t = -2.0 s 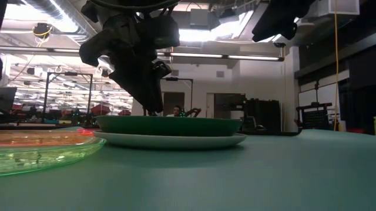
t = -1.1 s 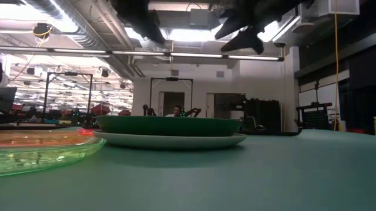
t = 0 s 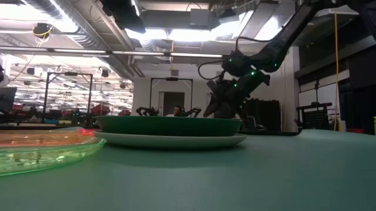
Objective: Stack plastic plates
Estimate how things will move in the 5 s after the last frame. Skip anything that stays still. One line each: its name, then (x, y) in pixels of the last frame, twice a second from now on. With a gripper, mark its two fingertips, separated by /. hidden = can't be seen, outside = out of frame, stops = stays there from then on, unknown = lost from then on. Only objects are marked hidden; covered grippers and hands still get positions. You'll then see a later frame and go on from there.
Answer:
robot's right gripper: (204, 116)/(211, 122) (198, 122)/(206, 129) (198, 125)/(206, 130) (198, 130)/(206, 135) (196, 132)/(204, 137) (196, 132)/(204, 136) (197, 133)/(202, 136) (198, 133)/(202, 135) (200, 134)/(201, 134) (200, 133)/(200, 133) (198, 122)/(198, 122)

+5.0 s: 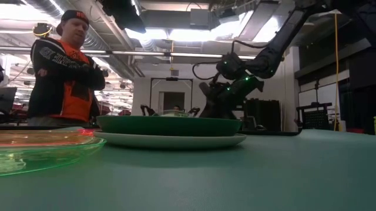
clear yellow-green plastic plate: (176, 118) (164, 90) (164, 87) (172, 105) (177, 112) hidden hidden hidden hidden hidden hidden
robot's left gripper: (144, 32)/(143, 29) (144, 33)/(143, 29) (144, 33)/(143, 29) (144, 33)/(143, 29) (144, 33)/(143, 29) (144, 33)/(143, 29) (137, 46)/(138, 43) (122, 71)/(124, 69) (97, 106)/(100, 105) (89, 123)/(93, 122) (84, 130)/(89, 129)
robot's right gripper: (198, 122)/(198, 122) (184, 92)/(184, 92) (179, 87)/(179, 87) (188, 105)/(188, 105) (190, 108)/(190, 108) (189, 108)/(190, 109) (188, 105)/(189, 106) (194, 94)/(195, 95) (200, 78)/(201, 79) (201, 75)/(202, 76) (201, 75)/(201, 75)

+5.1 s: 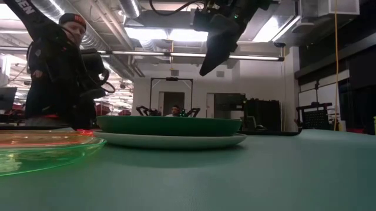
clear pink plastic plate: (106, 132) (106, 132) (103, 128) (109, 127) (126, 121) (147, 98) (162, 78) (172, 81) (182, 100) (184, 115) (180, 118)
robot's left gripper: (83, 131)/(89, 130) (81, 133)/(87, 131) (83, 133)/(86, 132) (87, 131)/(87, 131) (109, 118)/(109, 118) (128, 97)/(128, 97) (142, 83)/(142, 83) (142, 86)/(142, 86) (153, 105)/(153, 105) (151, 115)/(151, 115) (151, 115)/(152, 114)
robot's right gripper: (201, 75)/(201, 75) (201, 75)/(202, 75) (201, 75)/(202, 75) (208, 79)/(208, 79) (220, 76)/(220, 76) (225, 79)/(225, 79) (227, 88)/(227, 88) stops

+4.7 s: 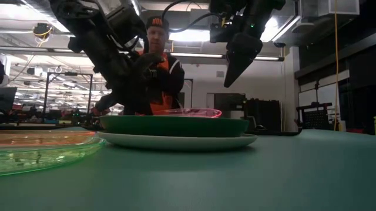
clear pink plastic plate: (184, 115) (176, 121) (176, 120) hidden hidden hidden hidden hidden hidden hidden hidden
robot's left gripper: (151, 115)/(151, 115) (150, 116)/(153, 114) (153, 114)/(157, 110) (150, 108)/(153, 104) (134, 92)/(137, 89) (85, 94)/(89, 91) (47, 100)/(50, 99) (19, 113)/(23, 112) (6, 117)/(12, 116) outside outside

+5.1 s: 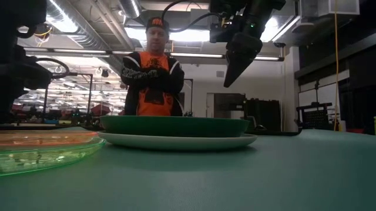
clear orange plastic plate: (44, 139) (45, 139) (45, 139) (43, 139) (45, 137) (46, 123) (39, 108) (108, 29) (150, 31) (180, 53) (200, 74)
clear green plastic plate: (43, 155) (43, 155) (42, 158) (36, 165) stops
robot's left gripper: outside outside outside outside outside (10, 106)/(10, 106) outside (74, 37)/(74, 36) (120, 53)/(120, 53) (144, 72)/(144, 72) (162, 84)/(162, 84)
robot's right gripper: (226, 87)/(226, 88) (226, 87)/(226, 88) (226, 88)/(226, 88) (231, 61)/(231, 61) (253, 51)/(252, 51) (272, 60)/(272, 61) (280, 64)/(280, 65) (281, 65)/(280, 66) (281, 63)/(280, 64) (287, 69)/(286, 70) (290, 77)/(289, 78)

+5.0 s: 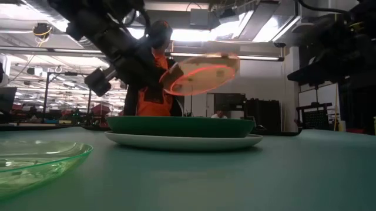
clear orange plastic plate: (200, 74) (184, 108) (181, 113) hidden hidden hidden hidden hidden hidden hidden hidden
robot's left gripper: (162, 84)/(162, 84) (147, 109)/(147, 109) (143, 113)/(143, 113) (142, 113)/(145, 112) (141, 112)/(149, 107) (148, 75)/(154, 69) (149, 18)/(153, 7) outside outside outside outside
robot's right gripper: (290, 77)/(289, 78) (293, 89)/(292, 90) (294, 89)/(292, 90) (294, 91)/(293, 91) (295, 93)/(293, 93) (296, 83)/(294, 84) (297, 69)/(295, 70) (301, 54)/(298, 56) stops

